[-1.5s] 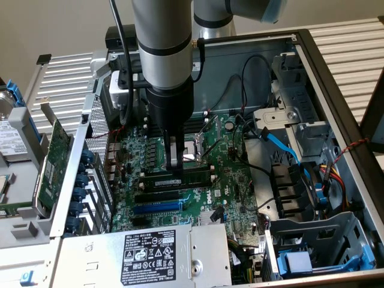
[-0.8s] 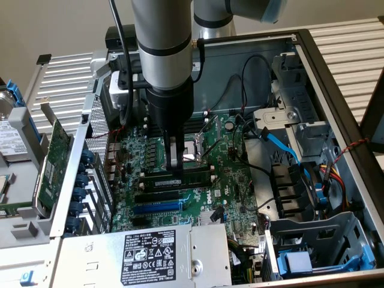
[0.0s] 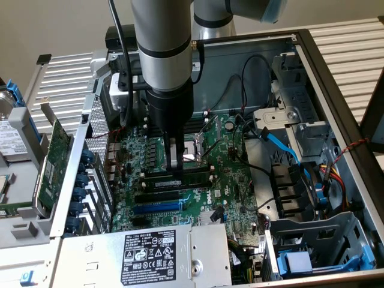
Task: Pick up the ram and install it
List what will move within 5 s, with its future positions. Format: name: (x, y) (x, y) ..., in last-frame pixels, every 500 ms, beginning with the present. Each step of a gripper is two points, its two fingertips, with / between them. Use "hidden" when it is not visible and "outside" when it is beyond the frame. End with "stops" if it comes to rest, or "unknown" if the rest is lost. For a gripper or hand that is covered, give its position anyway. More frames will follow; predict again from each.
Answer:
black two-finger gripper: (178, 176)/(178, 173) (177, 174)/(177, 171) (177, 171)/(177, 168) (177, 169)/(177, 167) stops

